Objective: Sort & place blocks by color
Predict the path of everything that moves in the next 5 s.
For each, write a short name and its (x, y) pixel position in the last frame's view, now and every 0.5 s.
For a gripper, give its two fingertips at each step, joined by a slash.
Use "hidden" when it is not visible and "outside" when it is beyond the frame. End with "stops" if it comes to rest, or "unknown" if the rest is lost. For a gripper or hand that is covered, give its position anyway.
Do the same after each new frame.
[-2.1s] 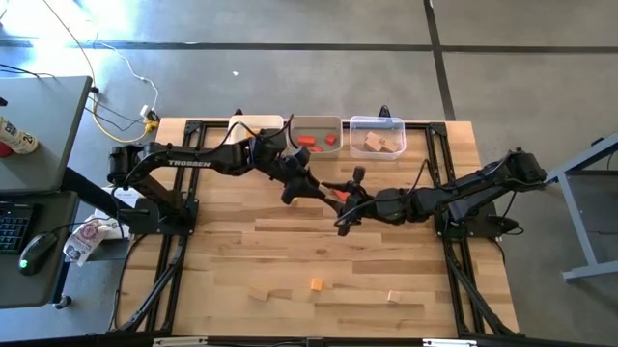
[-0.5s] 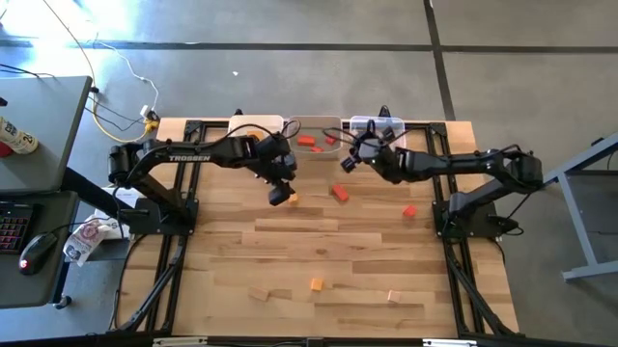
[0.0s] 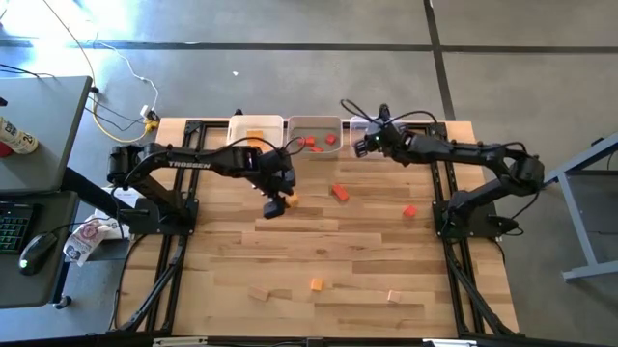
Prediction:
robot's left gripper: (288, 194)/(289, 207) (277, 199)/(278, 213) (275, 207)/(275, 221) (272, 209)/(271, 223) (266, 209)/(266, 223) (261, 205)/(261, 219) stops
robot's right gripper: (367, 135)/(373, 133) (381, 138)/(387, 137) (381, 137)/(391, 135) (372, 142)/(383, 139) (352, 166)/(361, 160) (330, 195)/(336, 186) (327, 212)/(331, 200) (315, 231)/(319, 217) (318, 266)/(319, 251) (319, 280)/(320, 266) (317, 286)/(318, 272)

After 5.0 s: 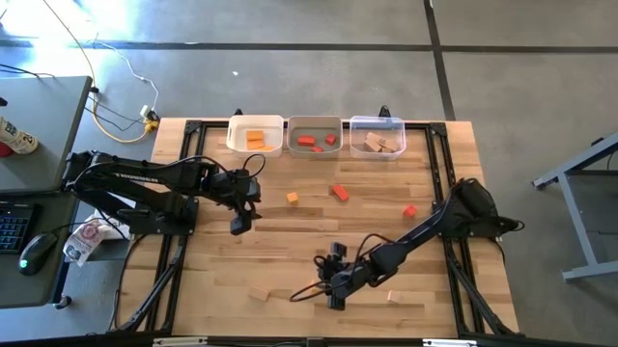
orange cube: (317, 284) (317, 284) (317, 284) (316, 283) (314, 277) (311, 271) (305, 251) (297, 226) (292, 205) (289, 184) (285, 184)
robot's left gripper: (260, 203)/(261, 217) (260, 200)/(262, 214) (260, 200)/(262, 214) (260, 200)/(262, 214) (260, 200)/(262, 214) (261, 199)/(262, 214) (263, 199)/(263, 214) (271, 186)/(274, 200) (273, 173)/(279, 181) (278, 177)/(283, 186) (281, 175)/(286, 184)
robot's right gripper: (317, 286)/(318, 272) (316, 289)/(317, 275) (316, 289)/(317, 275) (317, 292)/(318, 278) (316, 291)/(317, 278) (313, 282)/(314, 276) (303, 257)/(304, 250) (297, 230)/(298, 223) (289, 205)/(291, 198) (286, 187)/(289, 181) (282, 187)/(285, 180)

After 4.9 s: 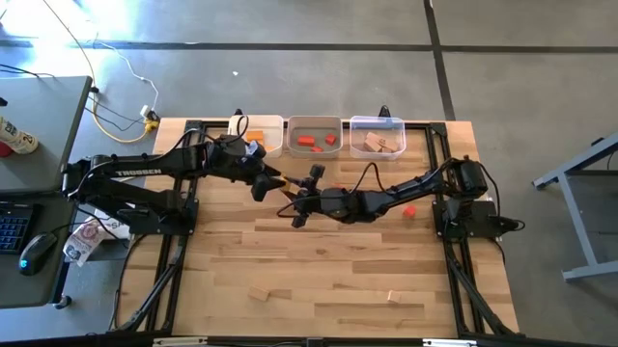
orange cube: (286, 184) (284, 181) (282, 178) (279, 175) (267, 152) (257, 134) (256, 132) (256, 133) (256, 134) hidden hidden
robot's left gripper: (281, 175)/(286, 184) (283, 176)/(287, 185) (284, 178)/(286, 183) (283, 178)/(284, 183) (263, 151)/(267, 156) (253, 138)/(258, 142) (255, 135)/(259, 138) (254, 135)/(258, 138) (253, 134)/(260, 139) stops
robot's right gripper: (282, 187)/(285, 181) (281, 186)/(283, 179) (281, 185)/(283, 178) (282, 186)/(288, 172) (293, 175)/(301, 163) (296, 181)/(304, 169) (302, 189)/(311, 178) (310, 190)/(319, 180) (315, 185)/(325, 174) (321, 185)/(331, 175) (325, 185)/(334, 176)

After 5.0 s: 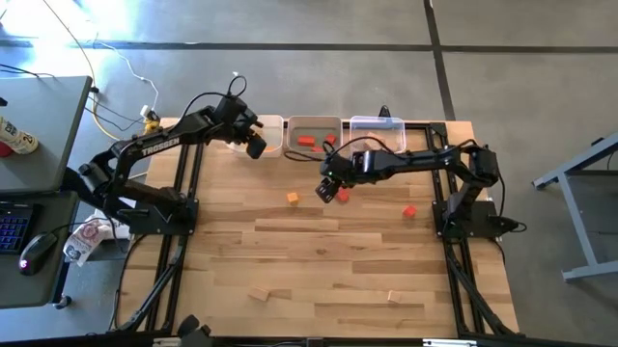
red rectangular block: (340, 193) (340, 193) (340, 193) hidden hidden (321, 170) (314, 144) (315, 144) (316, 145) hidden hidden
robot's left gripper: (255, 133)/(264, 141) (262, 154)/(268, 165) (265, 171)/(269, 184) (266, 173)/(269, 186) (266, 173)/(269, 186) (266, 173)/(269, 186) (266, 173)/(269, 186) (266, 173)/(270, 186) (267, 180)/(271, 193) (269, 187)/(271, 200) (281, 185)/(283, 199)
robot's right gripper: (325, 185)/(334, 176) (334, 190)/(343, 182) (336, 197)/(345, 188) (339, 201)/(345, 194) (337, 197)/(341, 194) (319, 179)/(323, 176) (312, 152)/(316, 149) (323, 145)/(327, 142) (321, 147)/(330, 140) (317, 143)/(326, 136) (311, 156)/(320, 147)

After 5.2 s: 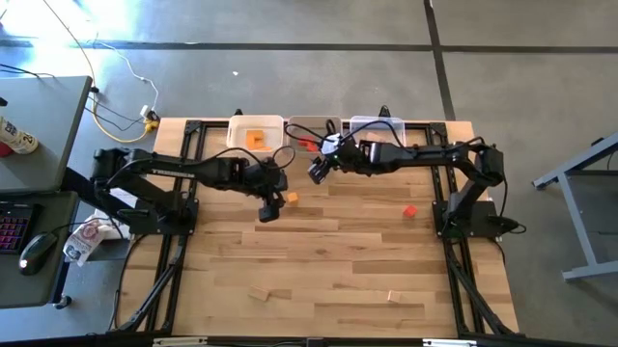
orange cube: (293, 199) (293, 199) hidden hidden hidden hidden hidden (264, 129) (264, 128) hidden hidden
robot's left gripper: (284, 187)/(285, 201) (289, 191)/(291, 205) (292, 189)/(294, 201) (292, 190)/(294, 199) (292, 190)/(293, 195) (286, 178)/(287, 183) (269, 143)/(272, 148) (257, 131)/(262, 135) (257, 134)/(264, 139) (261, 137)/(269, 144) (267, 135)/(274, 144)
robot's right gripper: (312, 158)/(321, 149) (311, 159)/(320, 150) (312, 160)/(321, 151) (311, 163)/(319, 154) (319, 186)/(328, 177) (337, 212)/(345, 202) (357, 247)/(366, 237) (372, 275)/(380, 264) (387, 295)/(395, 283) (394, 301)/(399, 287) (394, 303)/(396, 288)

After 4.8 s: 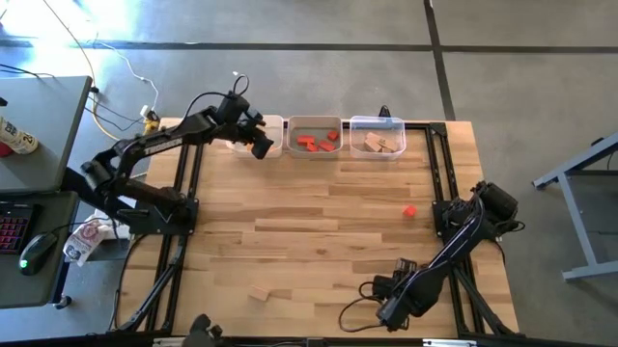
robot's left gripper: (265, 135)/(273, 142) (270, 139)/(276, 149) (270, 147)/(275, 158) (267, 159)/(272, 171) (264, 178)/(266, 190) (261, 194)/(260, 208) (259, 212)/(255, 227) (255, 228)/(249, 242) (253, 234)/(246, 249) (255, 228)/(249, 243) (255, 228)/(249, 243)
robot's right gripper: (395, 302)/(397, 288) (392, 304)/(394, 289) (392, 305)/(395, 293) (388, 292)/(390, 286) (369, 250)/(372, 244) (369, 203)/(372, 198) (375, 162)/(379, 158) (368, 140)/(373, 137) (370, 138)/(380, 134) (383, 156)/(394, 148) (395, 179)/(405, 169)

